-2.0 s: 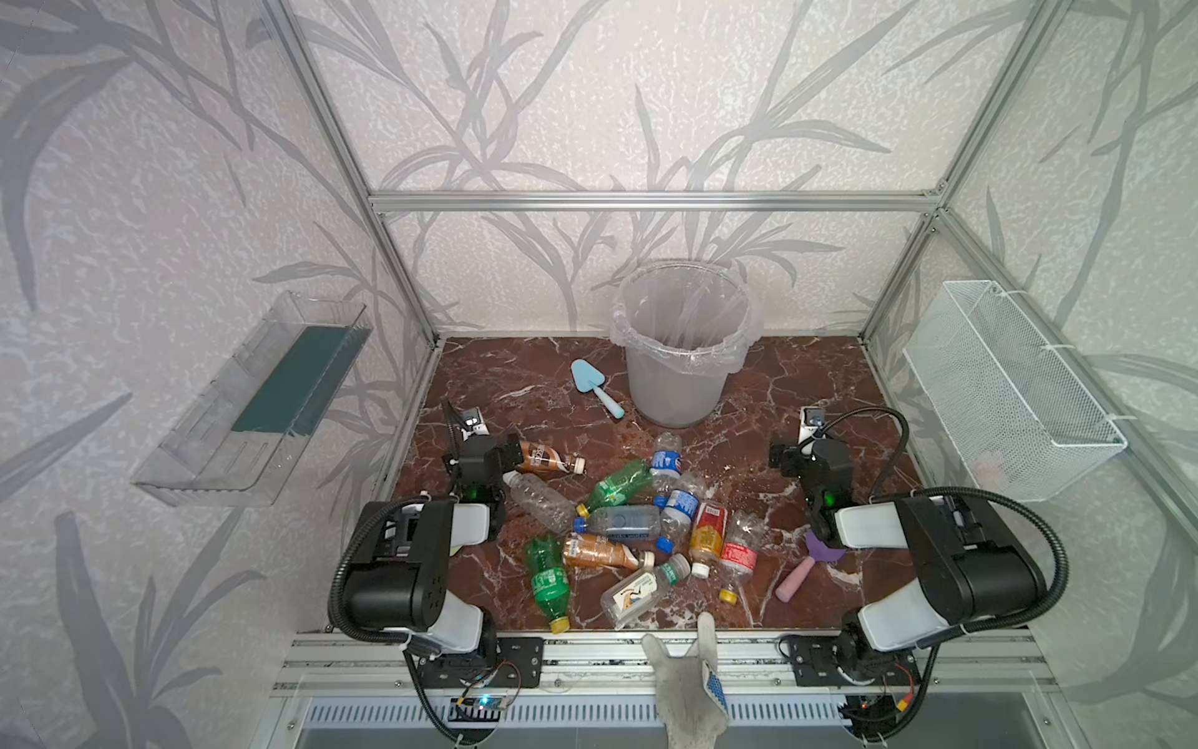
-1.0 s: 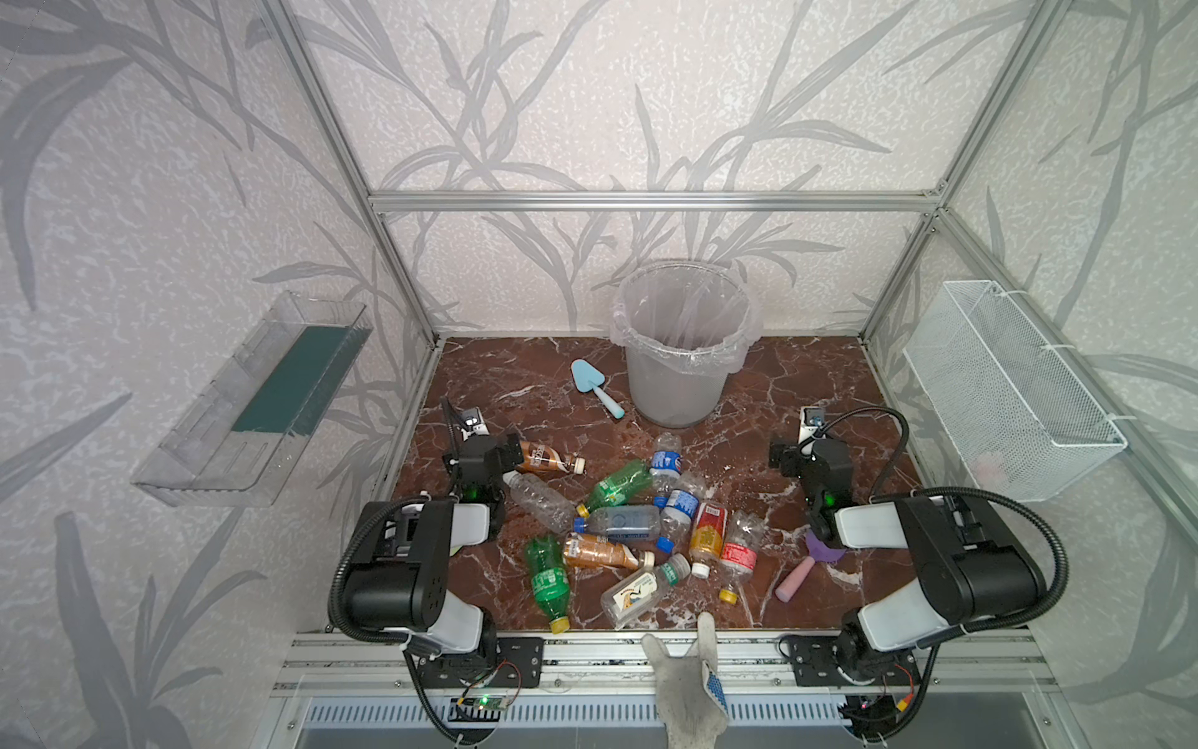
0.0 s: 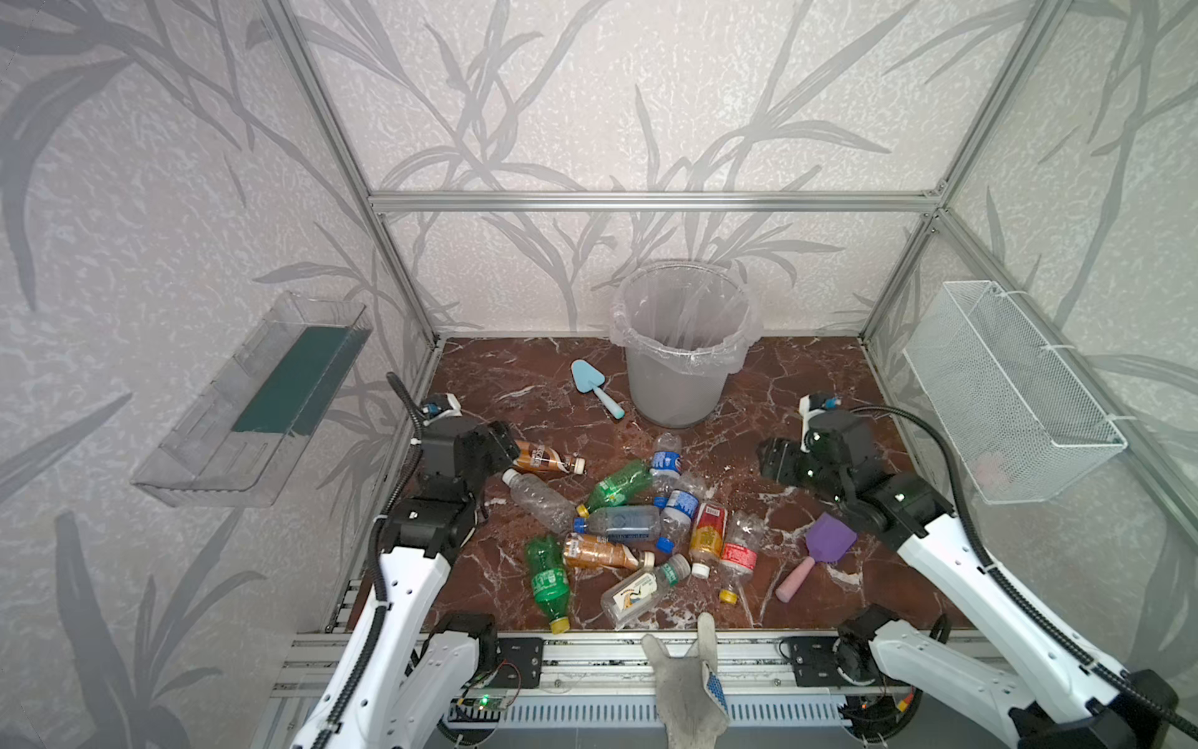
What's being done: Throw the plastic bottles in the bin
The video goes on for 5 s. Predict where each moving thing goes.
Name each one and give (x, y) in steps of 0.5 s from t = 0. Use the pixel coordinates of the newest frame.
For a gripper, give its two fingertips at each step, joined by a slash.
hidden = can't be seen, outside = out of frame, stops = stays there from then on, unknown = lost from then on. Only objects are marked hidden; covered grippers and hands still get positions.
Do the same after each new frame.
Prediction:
red-label bottle with yellow cap: (739, 554) (739, 554) (741, 554) (746, 558) (754, 554) (730, 318) hidden hidden hidden hidden hidden
robot's left gripper: (471, 443)/(506, 424) (492, 486)/(529, 468) (494, 490)/(531, 472) (496, 492)/(532, 474) (496, 493)/(533, 474) (495, 482)/(532, 463) (484, 487)/(522, 467) (496, 499)/(532, 479) (498, 509)/(533, 487) (505, 520)/(541, 488) (518, 518)/(546, 484)
robot's right gripper: (759, 446)/(796, 453) (740, 526)/(781, 535) (729, 534)/(767, 544) (733, 542)/(760, 550) (741, 533)/(765, 540) (724, 282)/(759, 298) (741, 393)/(786, 406) (743, 507)/(784, 519) (722, 509)/(761, 521) stops

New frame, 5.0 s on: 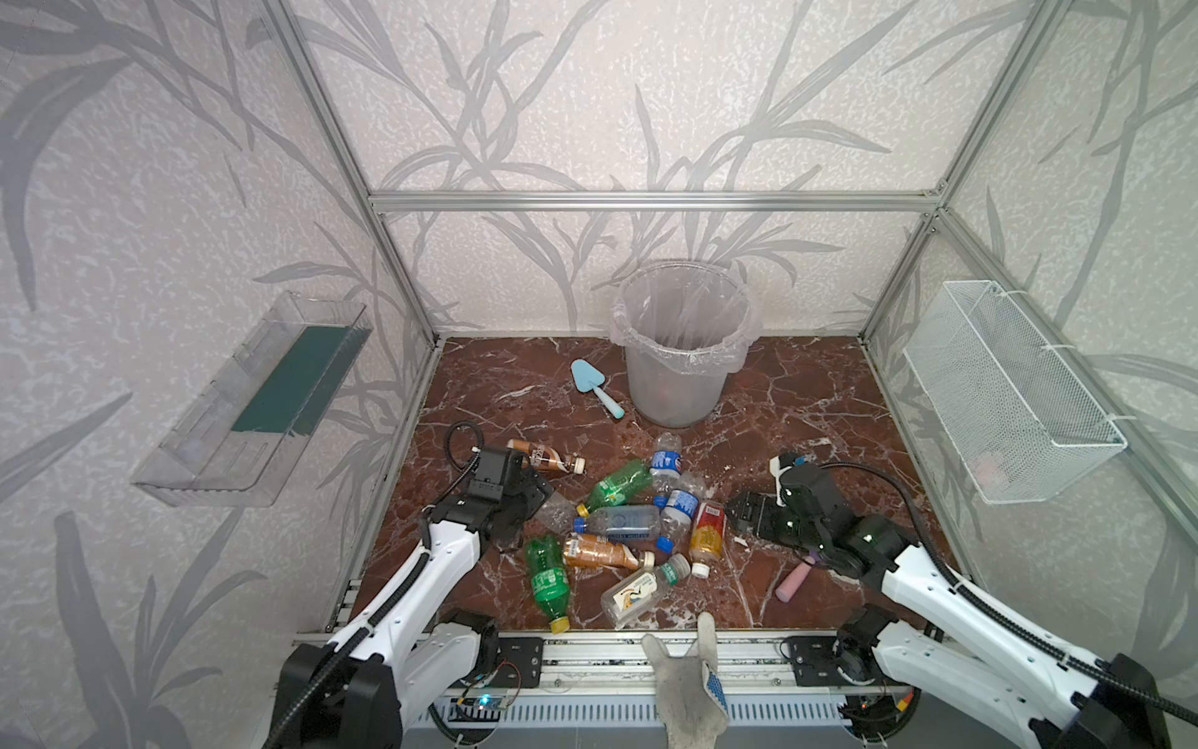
clear bottle with white cap: (541, 500) (541, 501) (540, 504) (534, 506) (527, 508) (526, 509) (539, 502) (678, 258) hidden hidden hidden
robot's left gripper: (519, 517)/(547, 484) (528, 517)/(555, 484) (531, 519)/(554, 491) (524, 517)/(544, 494) (508, 517)/(533, 493) (516, 515)/(541, 496) (534, 509)/(556, 496) (622, 253)/(662, 234) (554, 406)/(596, 391) (534, 478)/(573, 460) (532, 488)/(569, 468)
robot's right gripper: (725, 508)/(764, 520) (726, 509)/(766, 521) (727, 509)/(766, 521) (727, 510)/(766, 521) (727, 510)/(766, 522) (727, 511)/(765, 522) (727, 513)/(765, 524) (736, 499)/(775, 510) (735, 507)/(773, 519) (729, 519)/(766, 531) (708, 532)/(746, 543)

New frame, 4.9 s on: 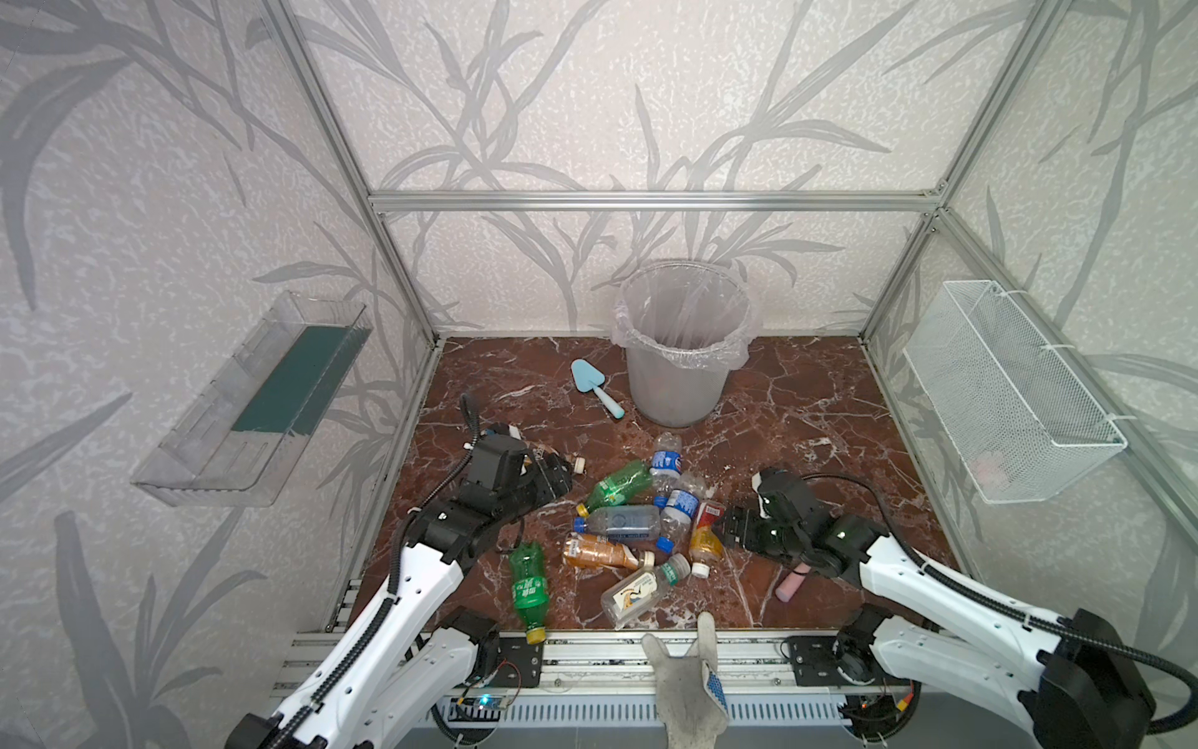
red and yellow bottle with white cap: (708, 534) (708, 534) (709, 534) (716, 535) (726, 536) (740, 537) (747, 418) (726, 305) hidden hidden hidden
robot's left gripper: (532, 486)/(570, 467) (532, 491)/(568, 471) (531, 492)/(568, 471) (529, 495)/(567, 474) (529, 495)/(567, 474) (528, 495)/(565, 474) (528, 494)/(566, 473) (525, 476)/(563, 454) (521, 492)/(558, 468) (510, 508)/(548, 481) (511, 550)/(549, 521)
robot's right gripper: (713, 528)/(750, 540) (696, 529)/(735, 540) (691, 528)/(728, 538) (695, 529)/(729, 538) (708, 532)/(736, 538) (725, 531)/(752, 537) (742, 476)/(767, 484) (723, 322)/(764, 341) (743, 464)/(781, 476) (725, 505)/(762, 516) (721, 504)/(757, 515)

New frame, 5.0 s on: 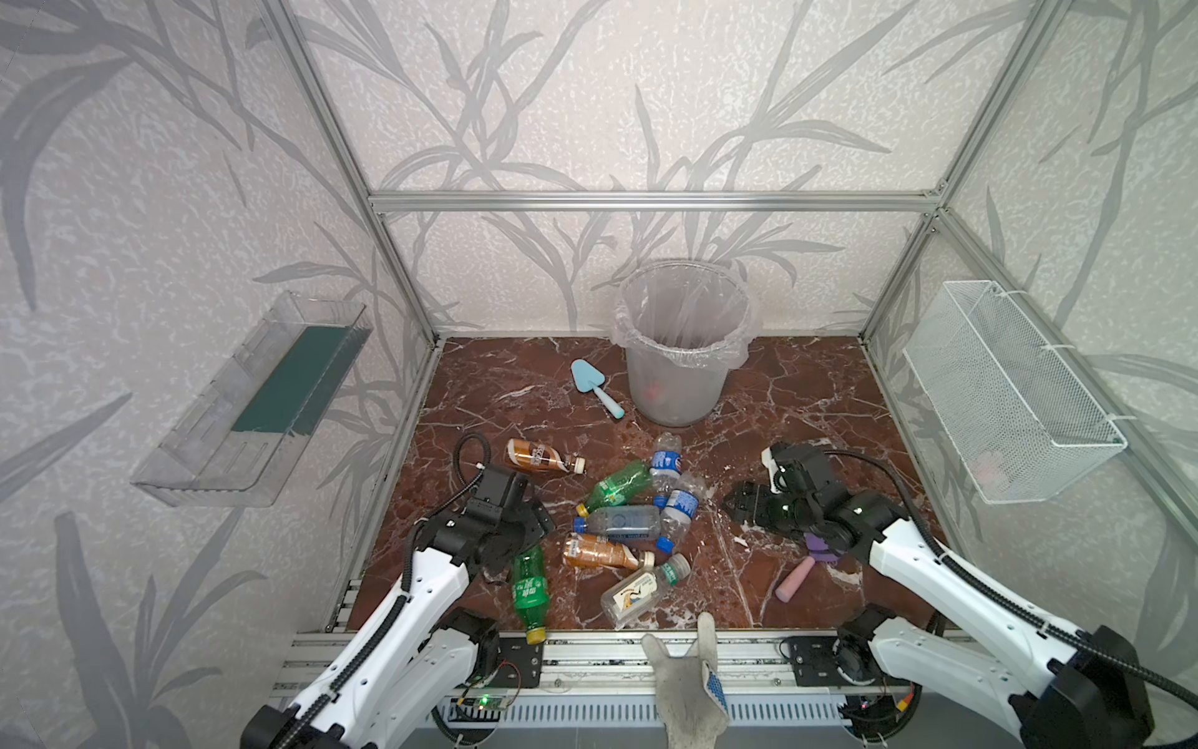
green bottle with yellow cap: (530, 588) (538, 587) (539, 588) (539, 588) (539, 582) (544, 550) (607, 374) hidden hidden hidden hidden
robot's left gripper: (511, 550)/(549, 521) (517, 576)/(557, 549) (521, 592)/(558, 568) (527, 594)/(556, 574) (531, 586)/(556, 568) (530, 562)/(555, 547) (595, 387)/(620, 375) (565, 336)/(617, 317) (534, 453)/(580, 435) (533, 482)/(576, 462) (533, 499)/(575, 479)
robot's right gripper: (721, 504)/(757, 515) (721, 505)/(757, 517) (720, 505)/(756, 517) (720, 505)/(755, 517) (719, 505)/(754, 517) (722, 510)/(756, 522) (728, 511)/(762, 523) (733, 508)/(769, 520) (726, 519)/(761, 532) (708, 523)/(742, 535) (696, 522)/(730, 535)

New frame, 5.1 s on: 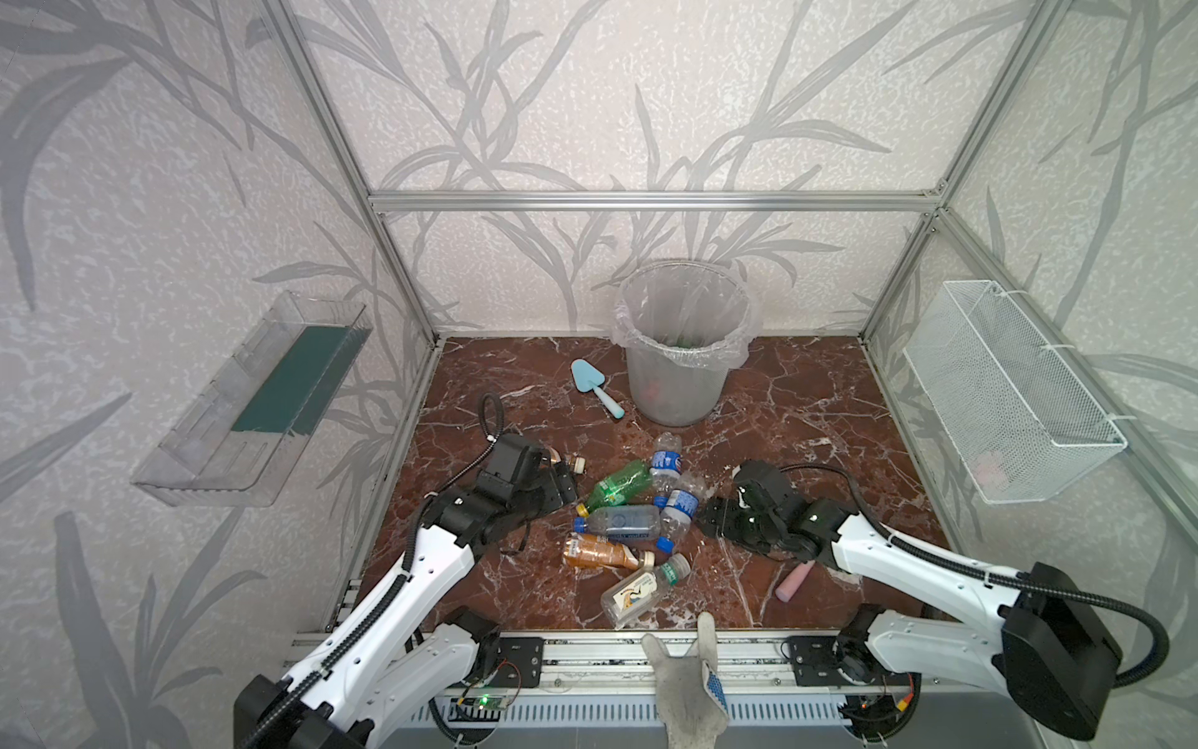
blue-label bottle with blue cap: (680, 511) (680, 511) (680, 511) (680, 511) (681, 511) (694, 513) (724, 525) (756, 540) (761, 517) (733, 327) (676, 345)
robot's left gripper: (533, 501)/(575, 481) (535, 505)/(576, 483) (534, 507)/(575, 485) (533, 508)/(574, 486) (533, 510)/(574, 487) (533, 511)/(573, 488) (535, 510)/(575, 488) (537, 511)/(578, 489) (540, 512)/(580, 490) (543, 478)/(583, 455) (531, 504)/(572, 480)
robot's right gripper: (695, 521)/(728, 534) (677, 501)/(712, 514) (672, 494)/(706, 508) (671, 499)/(706, 514) (667, 499)/(699, 513) (676, 497)/(700, 509) (714, 511)/(737, 523) (742, 528)/(766, 541) (749, 530)/(773, 543) (740, 271)/(772, 295) (756, 417)/(795, 439)

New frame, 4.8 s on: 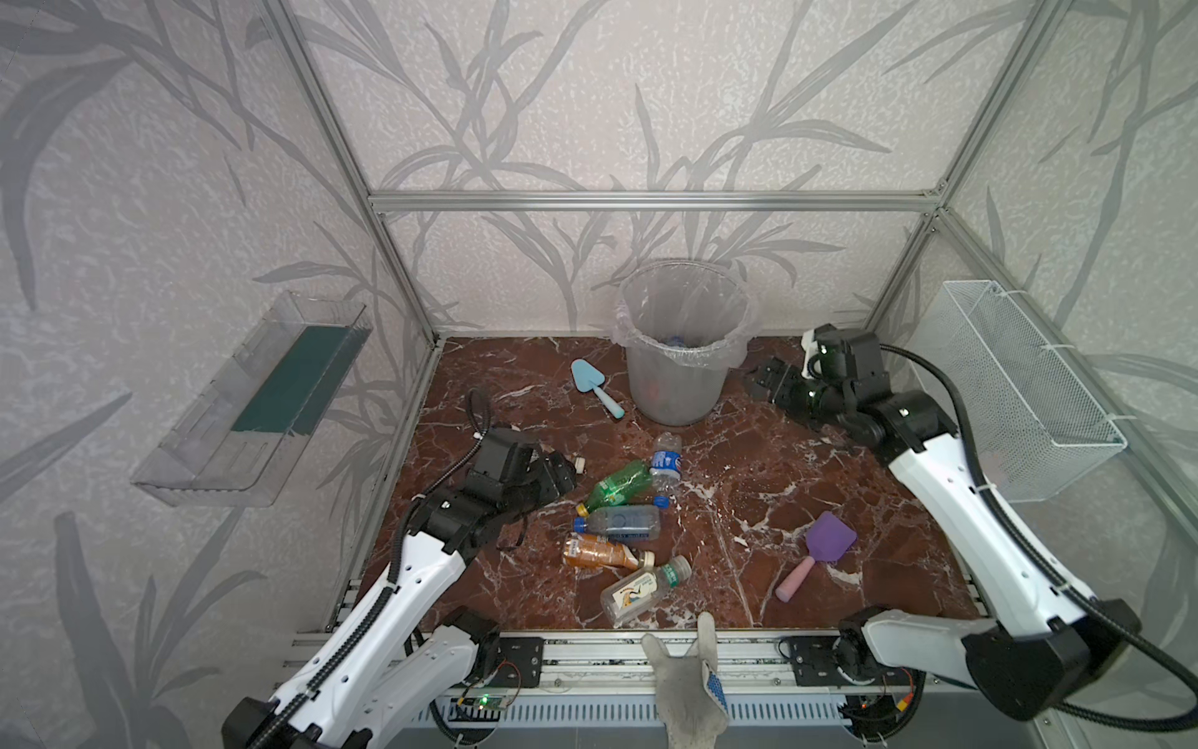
brown coffee bottle: (543, 457) (543, 457) (543, 457) (543, 457) (543, 457) (543, 463) (539, 468) (530, 496) (578, 374) (627, 304) (663, 357)
robot's left gripper: (533, 491)/(574, 468) (531, 508)/(571, 485) (518, 505)/(557, 476) (518, 489)/(544, 450) (517, 479)/(533, 436) (526, 483)/(538, 445) (528, 477)/(537, 454) (515, 497)/(531, 478) (521, 473)/(538, 456) (580, 261)/(613, 228) (530, 416)/(564, 388)
robot's right gripper: (742, 375)/(782, 399) (755, 486)/(793, 506) (741, 502)/(777, 520) (731, 502)/(766, 520) stops

